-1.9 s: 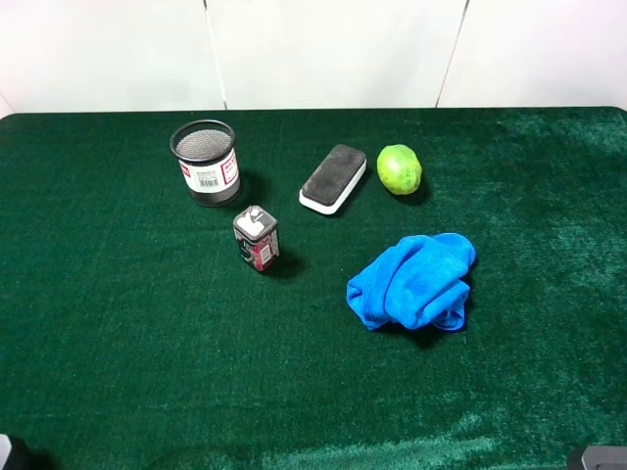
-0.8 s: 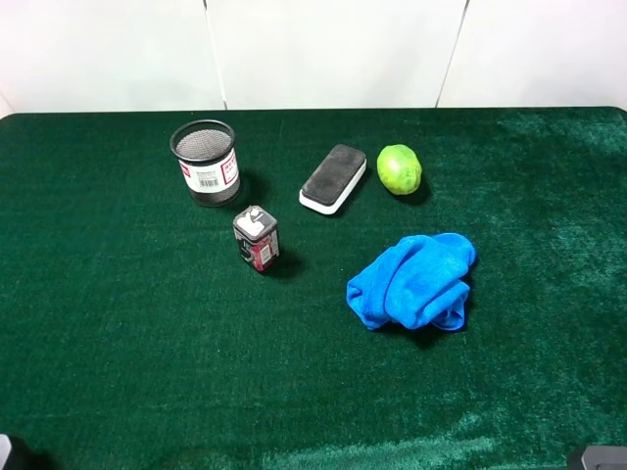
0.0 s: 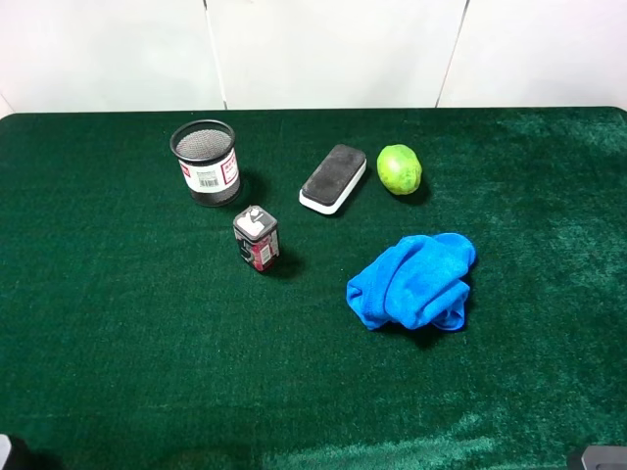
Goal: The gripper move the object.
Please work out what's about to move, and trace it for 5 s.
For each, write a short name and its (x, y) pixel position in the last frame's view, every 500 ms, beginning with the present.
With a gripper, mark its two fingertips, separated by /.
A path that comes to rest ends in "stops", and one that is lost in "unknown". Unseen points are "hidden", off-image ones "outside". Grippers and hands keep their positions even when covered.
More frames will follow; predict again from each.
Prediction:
black robot gripper: outside (0, 132)/(29, 146) (46, 117)/(102, 133) (120, 104)/(201, 123) (222, 108)/(292, 133) (273, 130)/(336, 160) (295, 153)/(354, 182) (301, 168)/(357, 193) (304, 175)/(357, 195) (308, 176)/(353, 195) (315, 174)/(347, 190)

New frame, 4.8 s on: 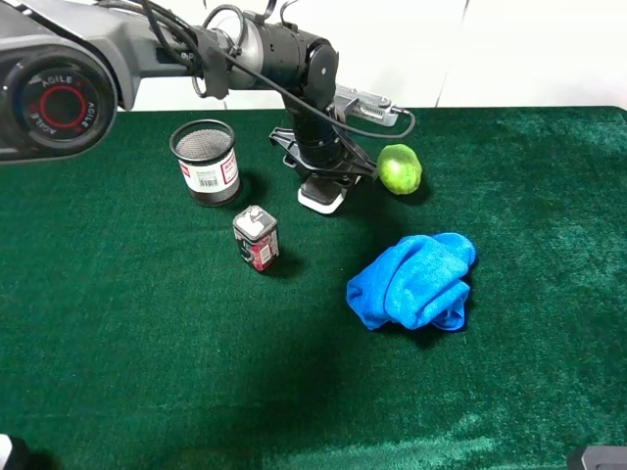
black and white board eraser: (331, 179) (334, 173) (339, 155) (339, 130) (337, 93) (335, 53) (324, 9) (254, 13) (180, 92) (145, 162) (139, 219)
black robot gripper: (315, 176)/(346, 192) (316, 170)/(349, 186) (319, 156)/(354, 173) (314, 137)/(353, 155) (309, 103)/(353, 121) (305, 65)/(353, 83) (293, 22)/(351, 39) (222, 31)/(285, 49) (148, 107)/(212, 123) (117, 175)/(178, 188) (114, 230)/(172, 241)

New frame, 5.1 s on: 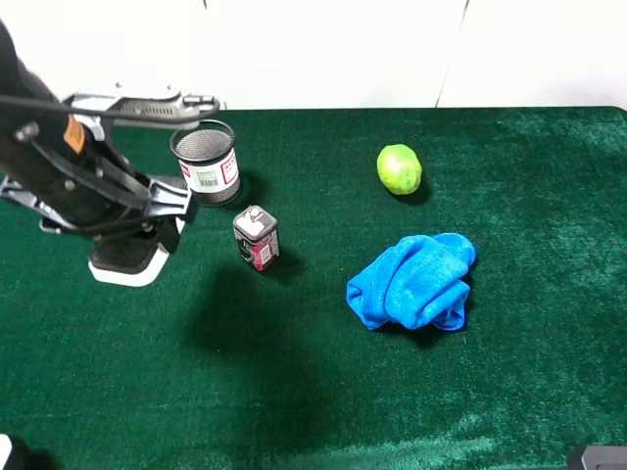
black and white board eraser: (139, 232) (149, 245) (164, 260) (185, 263) (185, 264) (185, 274) stops
black robot gripper: (115, 242)/(171, 253) (125, 252)/(178, 261) (140, 262)/(189, 270) (162, 265)/(209, 272) (162, 265)/(210, 272) (136, 271)/(223, 278) (125, 263)/(226, 268) (81, 255)/(193, 257) (24, 261)/(142, 261) (3, 262)/(60, 258) outside

